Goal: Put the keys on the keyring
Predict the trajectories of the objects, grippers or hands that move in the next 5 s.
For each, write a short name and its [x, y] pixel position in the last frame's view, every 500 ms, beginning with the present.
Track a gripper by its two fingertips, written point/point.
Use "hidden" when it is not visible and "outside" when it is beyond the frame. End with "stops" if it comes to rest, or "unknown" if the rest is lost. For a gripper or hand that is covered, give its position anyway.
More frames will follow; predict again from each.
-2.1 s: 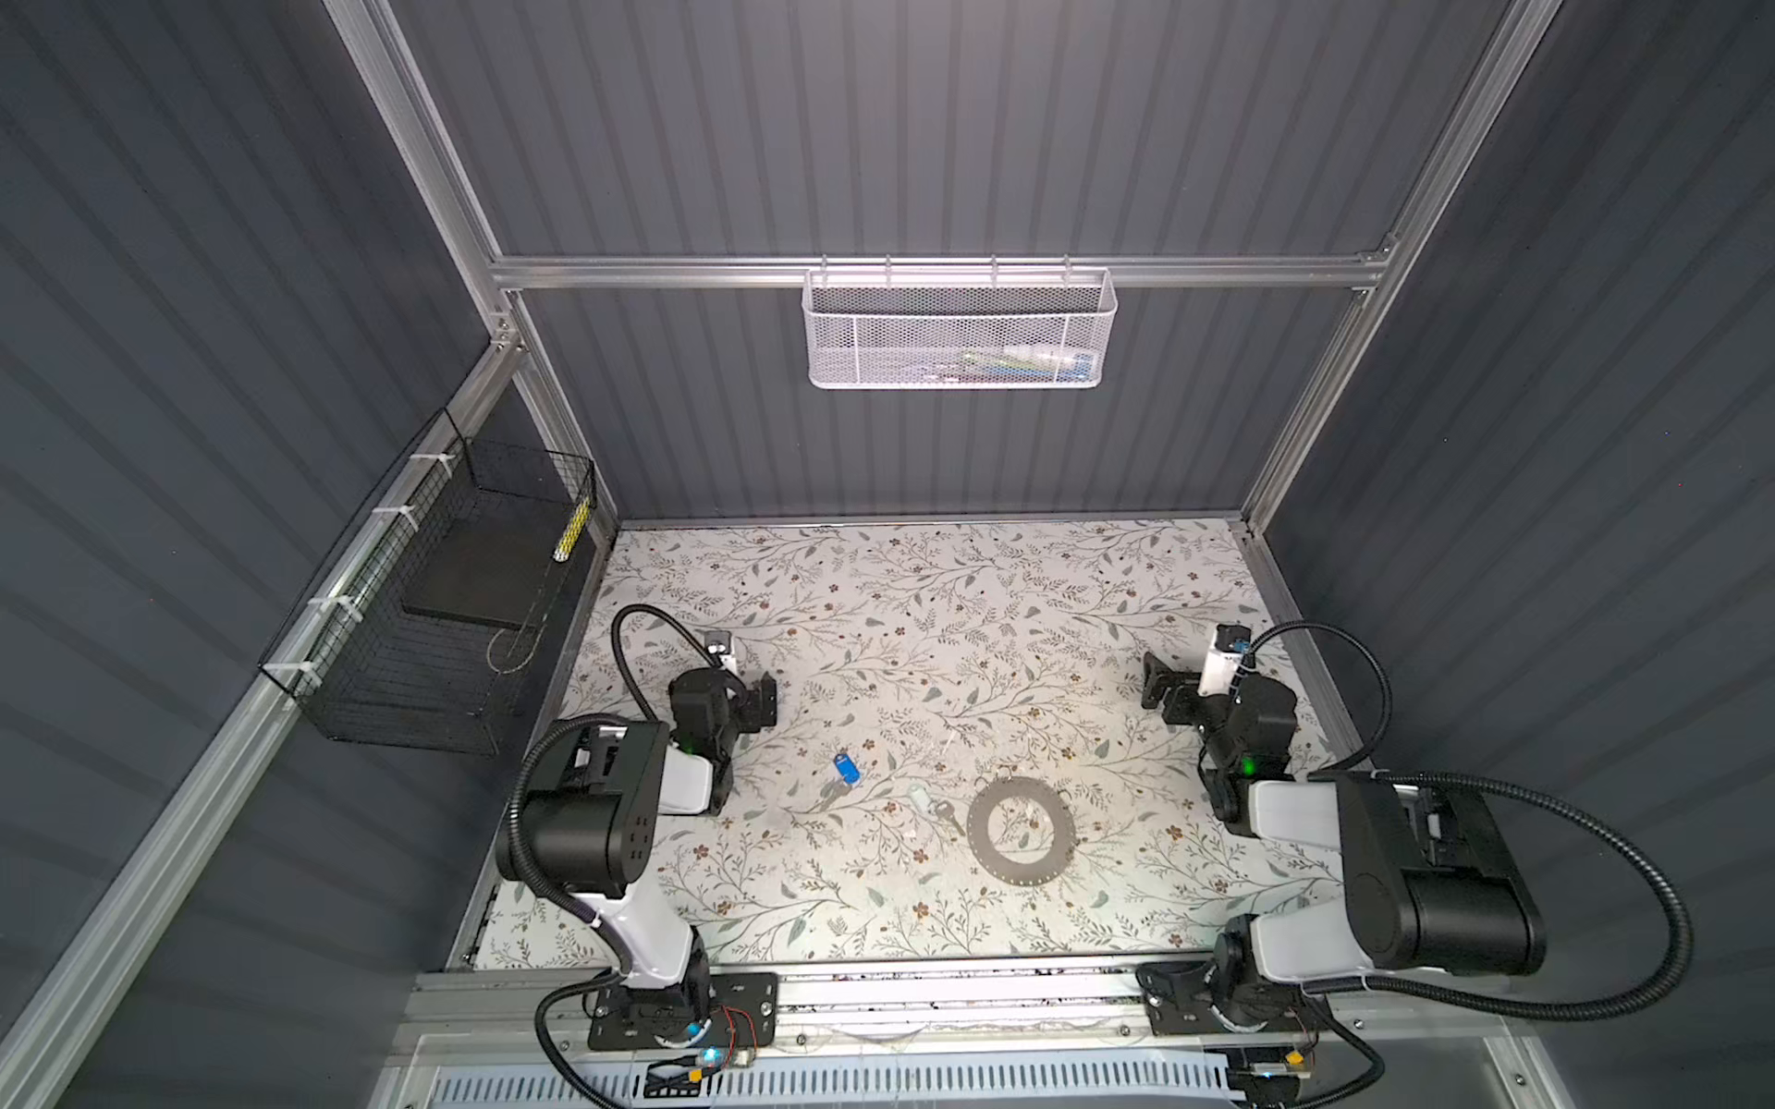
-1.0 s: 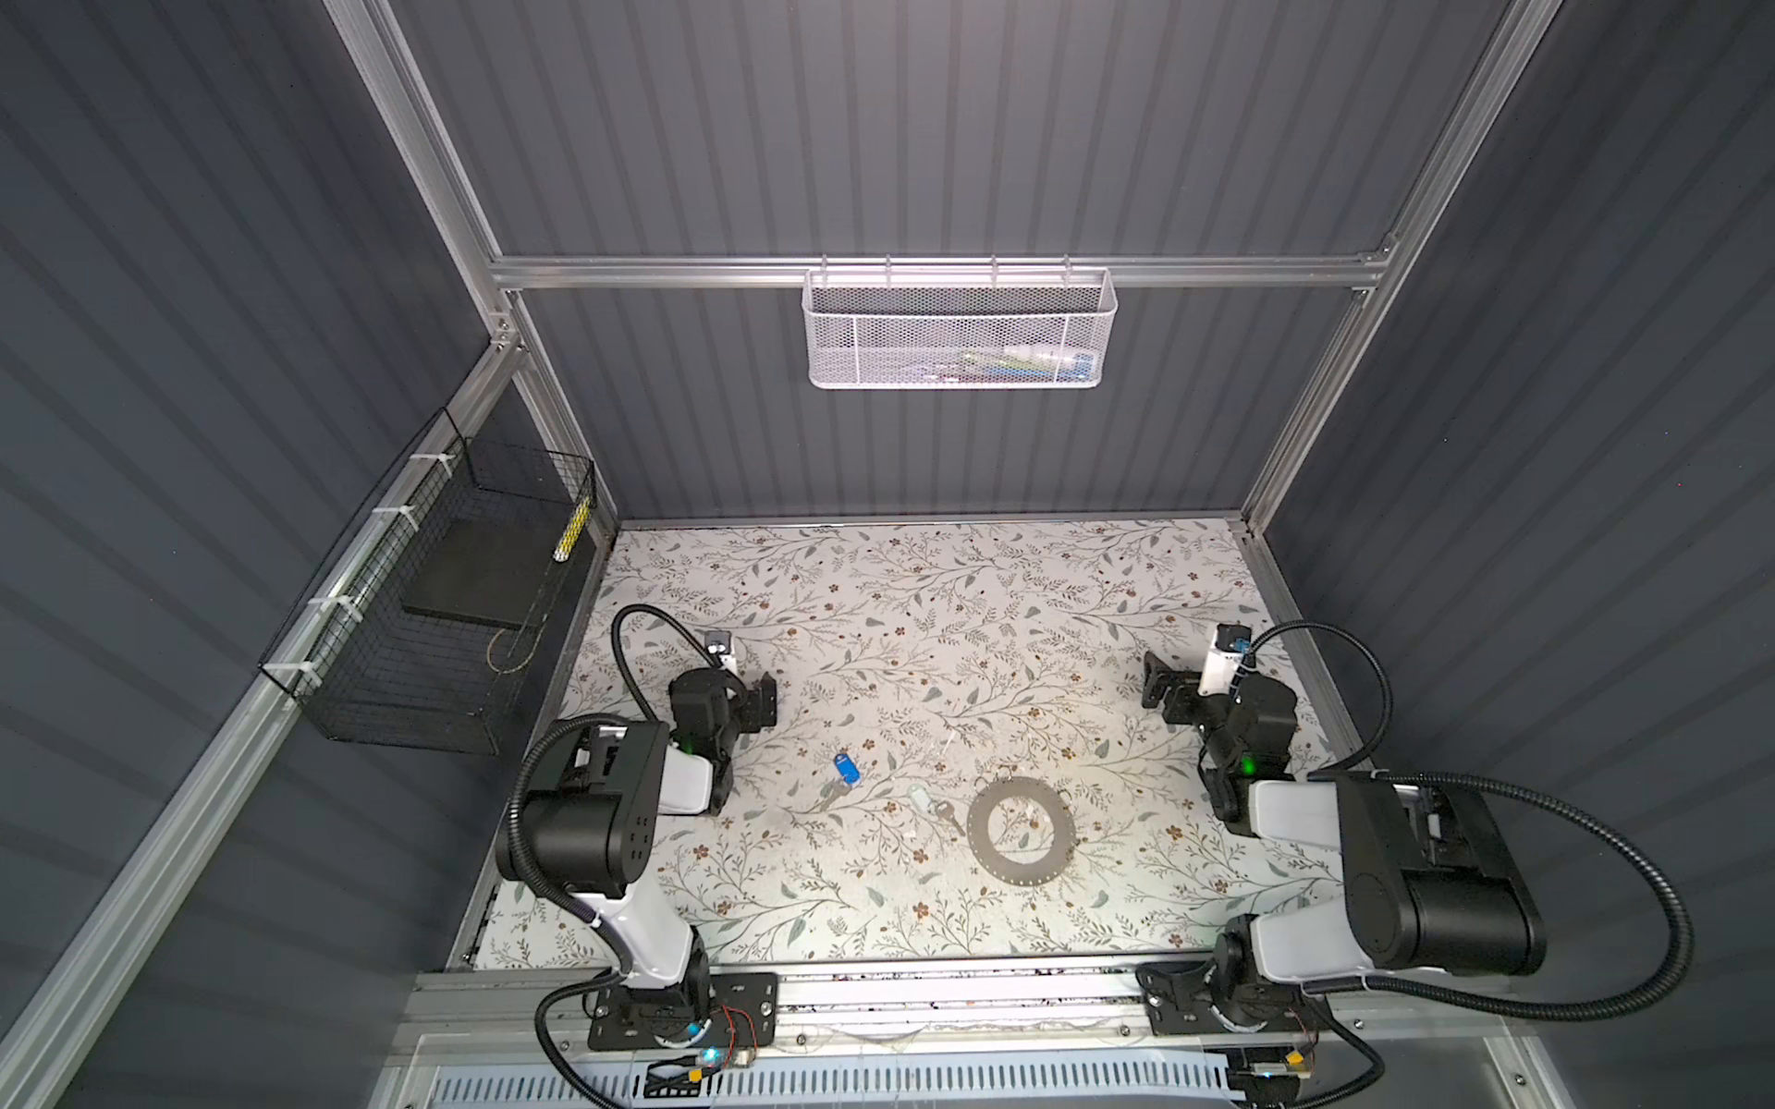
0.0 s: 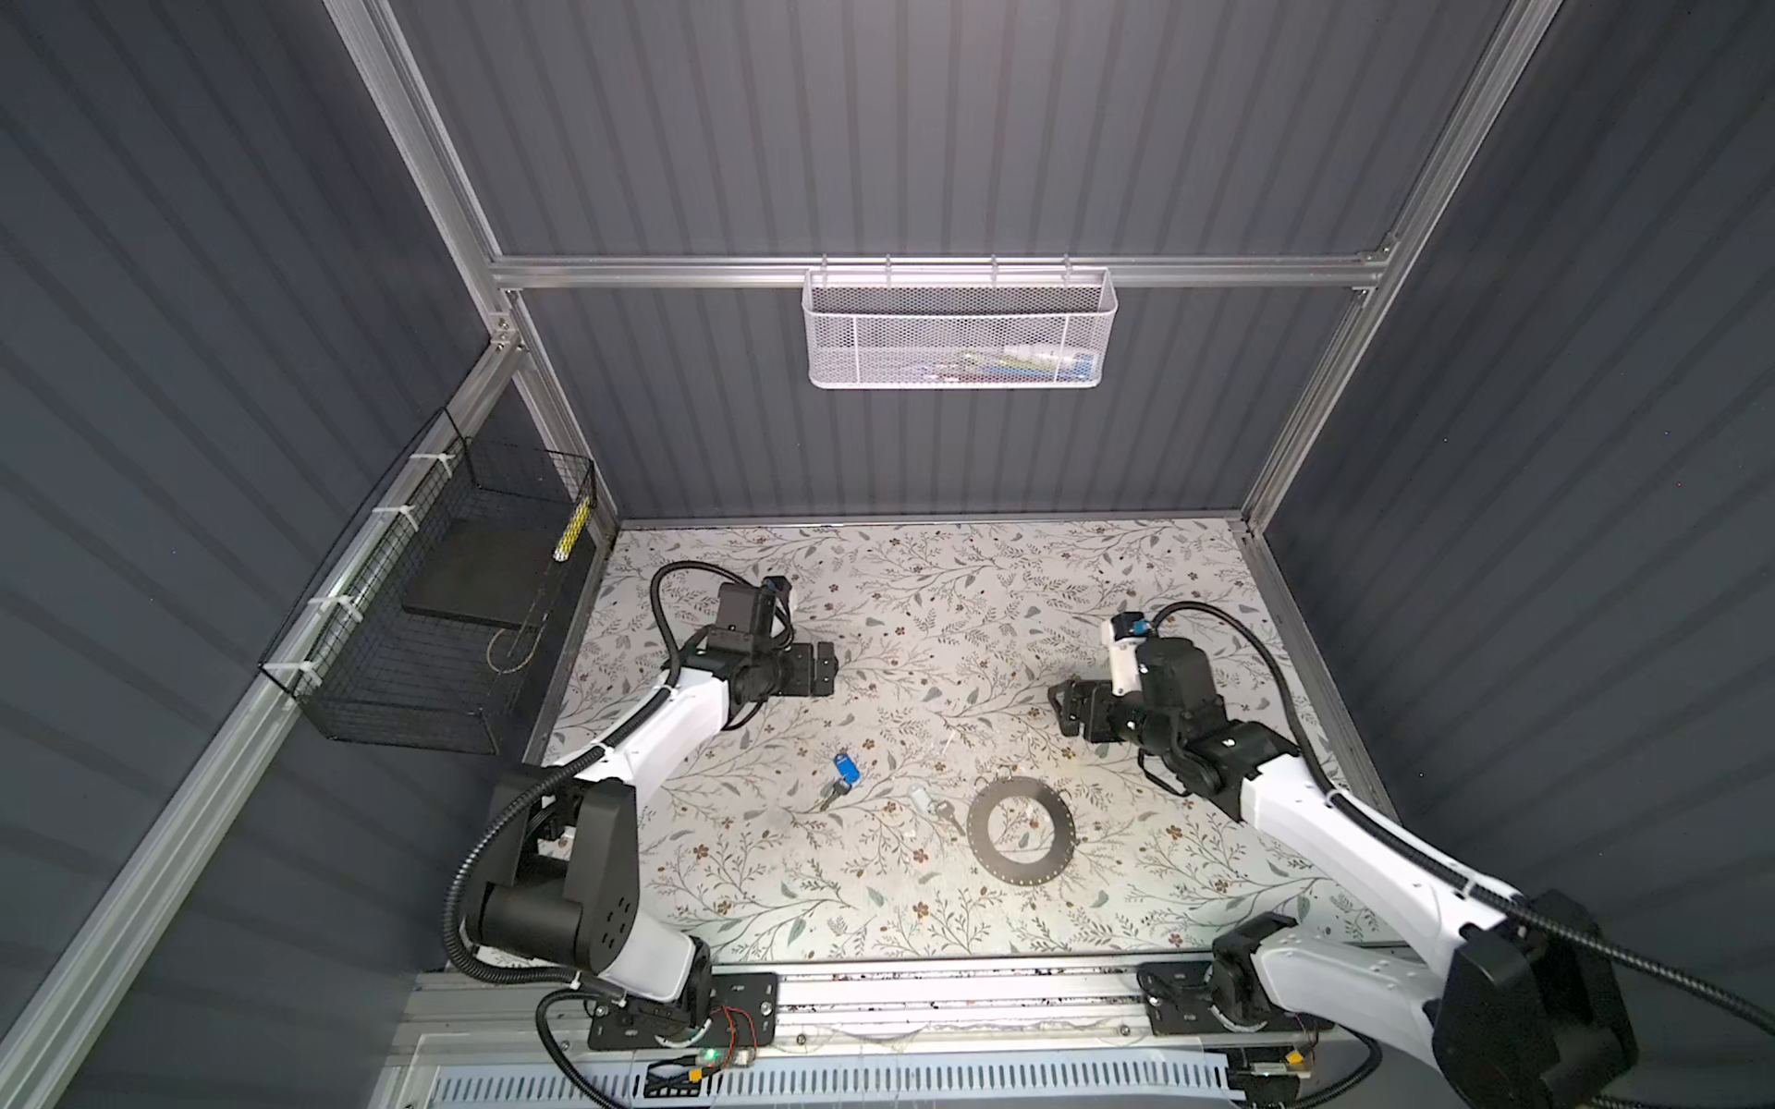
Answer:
large flat metal keyring disc: [1021, 829] [1021, 829] [1021, 829] [1021, 829] [1021, 829] [1021, 830] [1019, 824] [1013, 795] [989, 778] [965, 763] [962, 771]
robot's left gripper: [771, 666]/[832, 666] [775, 677]/[830, 675] [785, 681]/[831, 678] [789, 683]/[831, 681] [791, 686]/[831, 684] [792, 689]/[832, 686] [792, 690]/[832, 687] [802, 677]/[837, 676] [837, 644]/[868, 659] [886, 674]/[901, 703] [924, 709]/[931, 739]
robot's right gripper: [1052, 694]/[1105, 693] [1002, 764]/[1046, 758] [999, 762]/[1021, 759] [1003, 765]/[1021, 763] [1003, 770]/[1015, 769] [1003, 774]/[1012, 774] [1005, 770]/[1005, 770] [1003, 738]/[1003, 738] [988, 704]/[988, 704] [974, 718]/[975, 718] [965, 724]/[965, 724]

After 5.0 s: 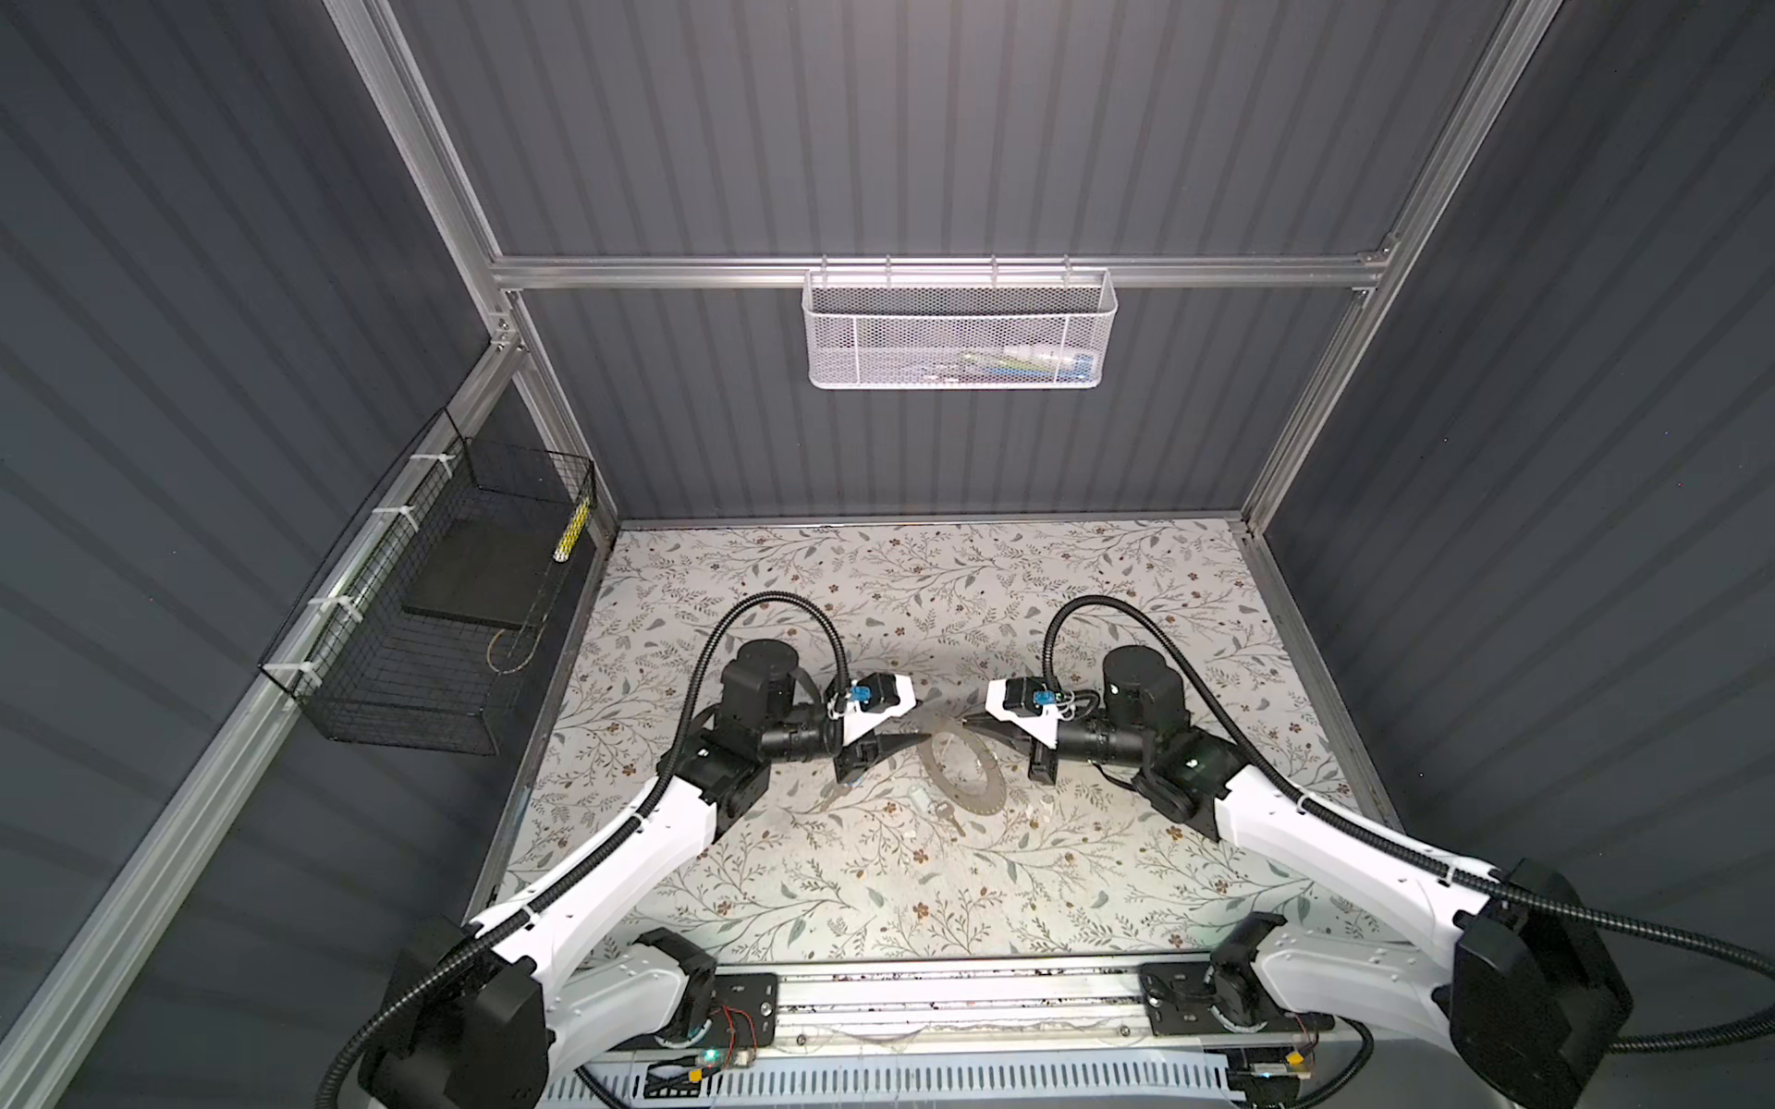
robot's left gripper: [922, 707]/[929, 736] [940, 727]/[943, 749] [948, 727]/[951, 747] [952, 734]/[954, 745] [954, 742]/[954, 743] [956, 740]/[956, 740] [967, 738]/[967, 739] [966, 735]/[966, 735] [966, 735]/[966, 736] [959, 723]/[962, 749] [943, 731]/[947, 748]
robot's right gripper: [965, 723]/[965, 723] [959, 726]/[959, 726] [958, 732]/[958, 732] [958, 735]/[958, 735] [958, 744]/[958, 732] [999, 748]/[1007, 713] [990, 747]/[996, 727] [983, 744]/[987, 729] [977, 737]/[979, 731] stops

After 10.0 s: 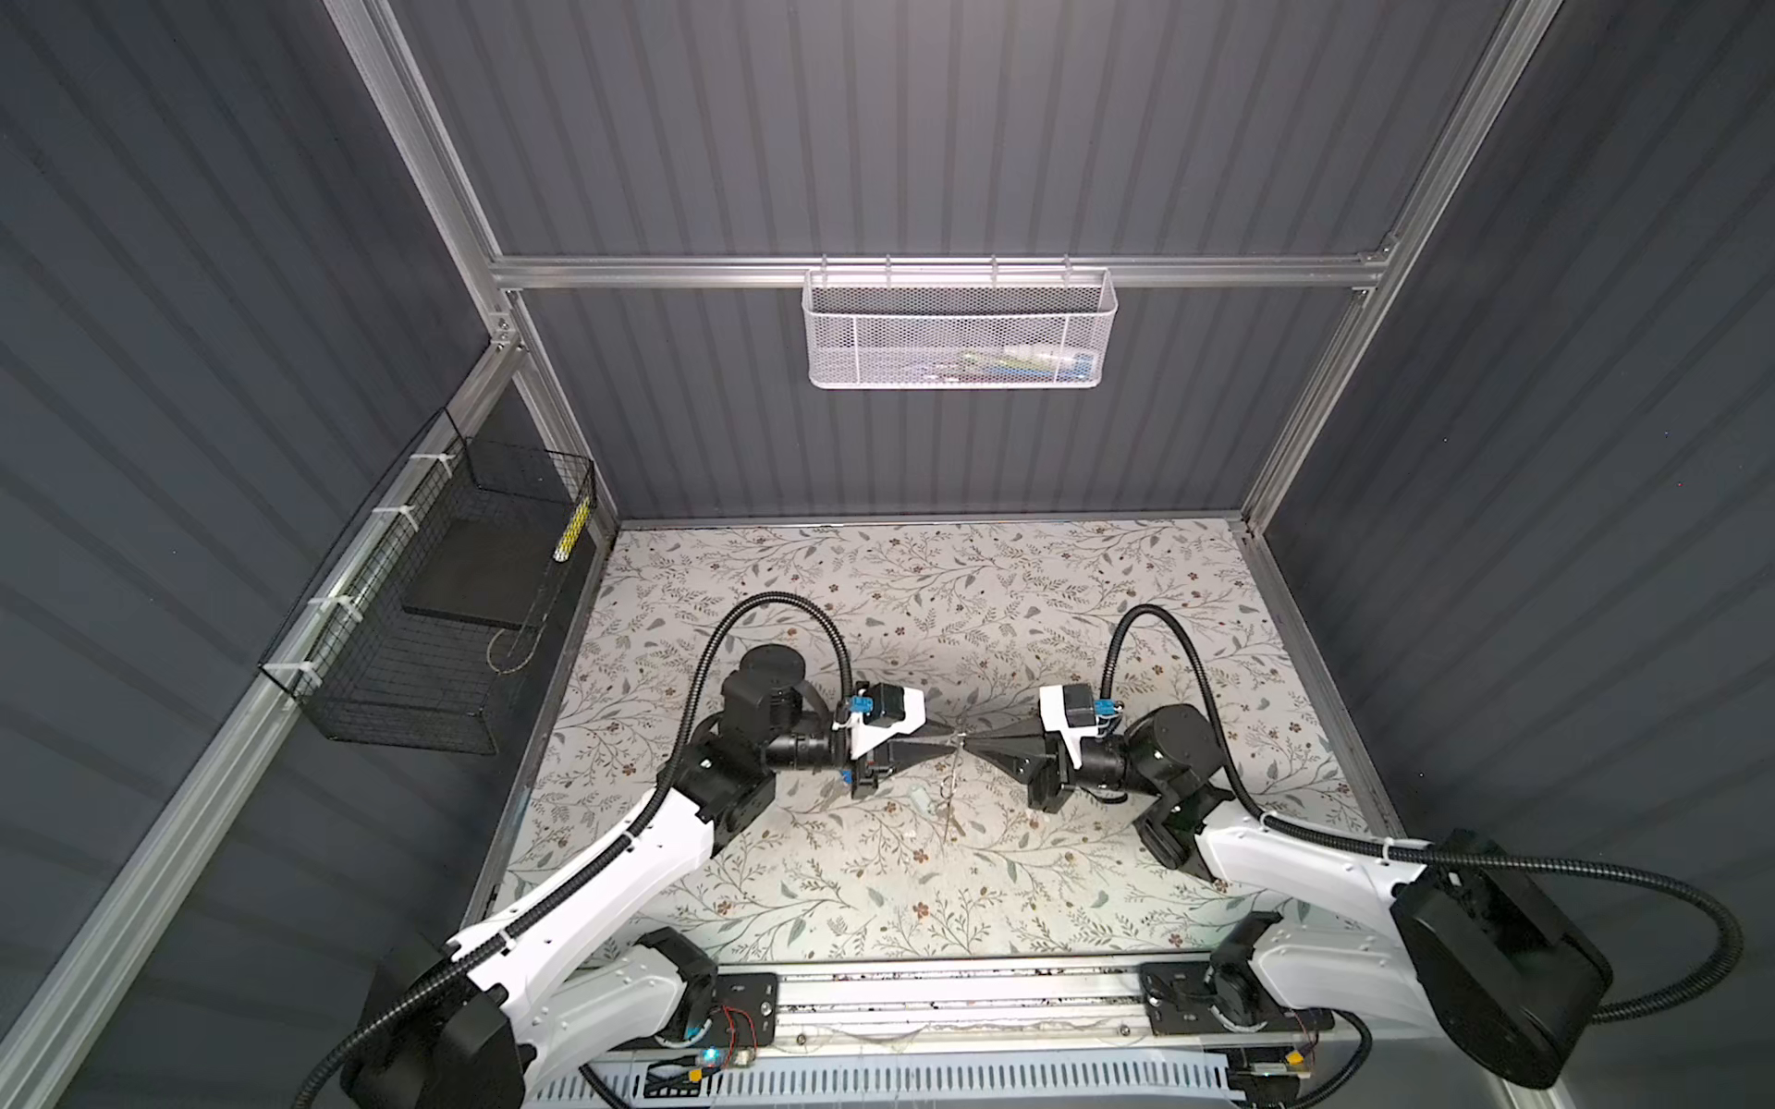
robot's left gripper: [952, 732]/[953, 747] [956, 743]/[956, 744] [959, 733]/[959, 733] [961, 744]/[961, 744] [961, 748]/[961, 748] [928, 707]/[933, 747] [946, 728]/[948, 754] [941, 724]/[945, 746] [872, 693]/[903, 726] [820, 706]/[875, 723] [816, 748]/[863, 753]
robot's right gripper: [965, 744]/[965, 744] [963, 744]/[963, 744] [990, 744]/[997, 718] [978, 758]/[982, 739] [969, 750]/[970, 745] [969, 747]/[969, 747] [963, 743]/[963, 742] [958, 744]/[958, 744] [977, 743]/[977, 743] stops

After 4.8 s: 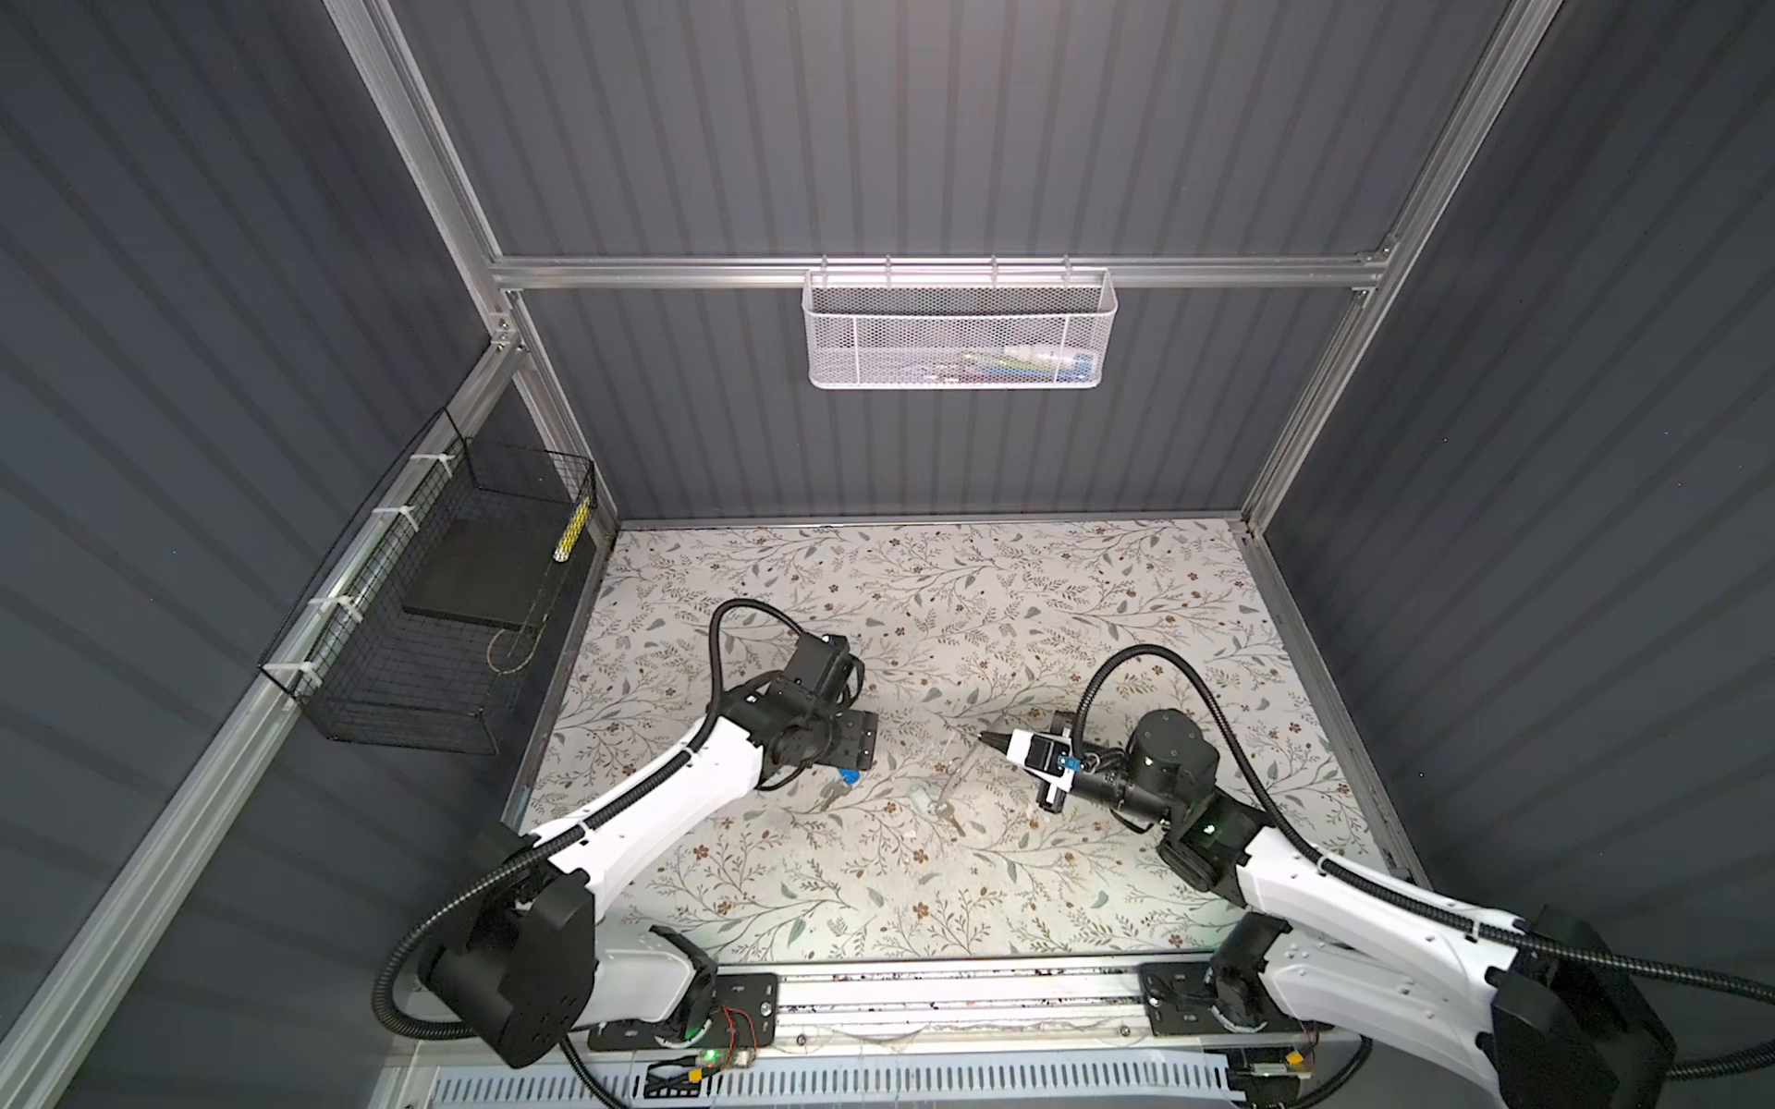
large flat metal keyring disc: [960, 774] [979, 787] [987, 798] [985, 801] [983, 801] [982, 803] [982, 804] [982, 804] [980, 801] [979, 795] [977, 785]
key with blue tag: [840, 776] [840, 776] [840, 776] hidden hidden hidden hidden hidden hidden hidden [949, 749]
robot's left gripper: [815, 733]/[870, 740] [818, 771]/[868, 777] [833, 781]/[890, 788] [862, 792]/[917, 792] [851, 778]/[891, 786] [854, 795]/[877, 801] [861, 800]/[873, 804] [866, 804]/[871, 806] [870, 805]/[870, 805] [897, 779]/[897, 779] [935, 743]/[935, 743]

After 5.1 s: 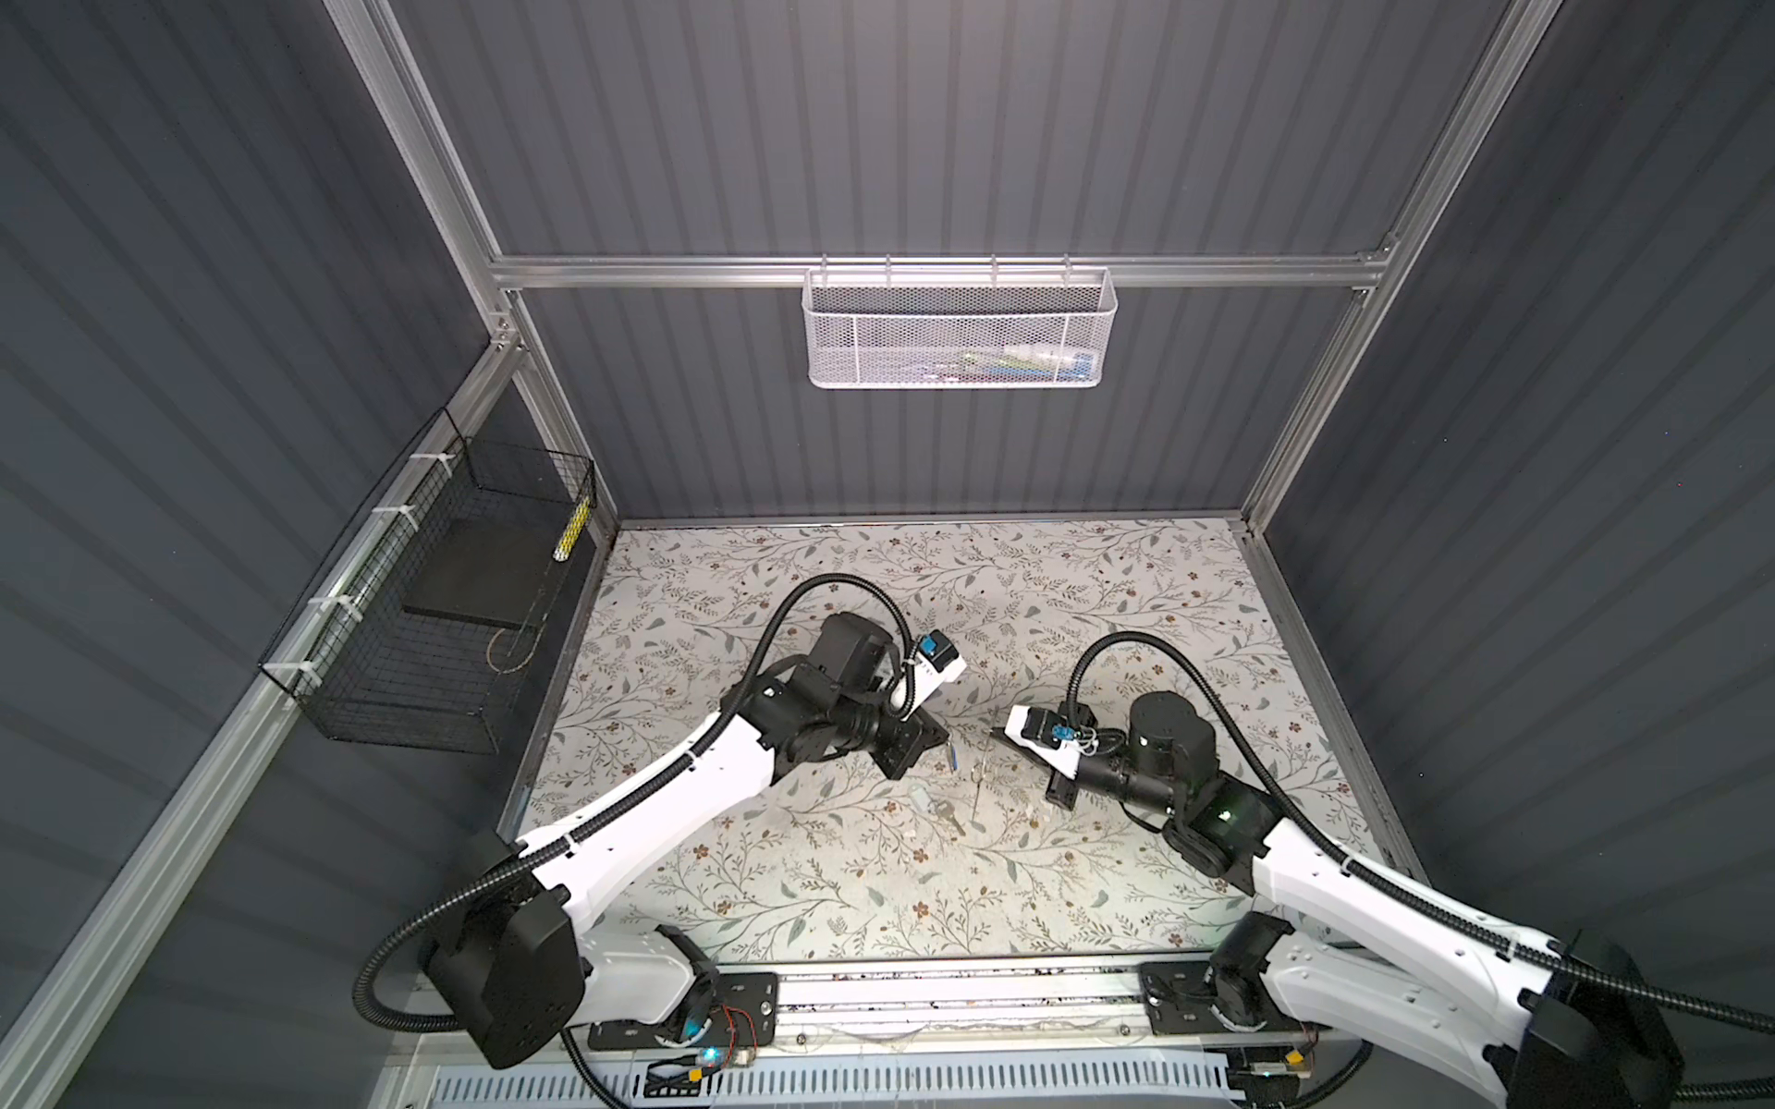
key with blue tag: [949, 749] [971, 744] [979, 740] [979, 740] [980, 741] [982, 743] stops
robot's left gripper: [945, 738]/[945, 738] [973, 739]/[973, 739] [978, 734]/[978, 734] [977, 731]/[977, 731] [976, 733]/[976, 733] [978, 730]/[978, 731] [983, 732]/[985, 734] [953, 702]/[973, 730] stops

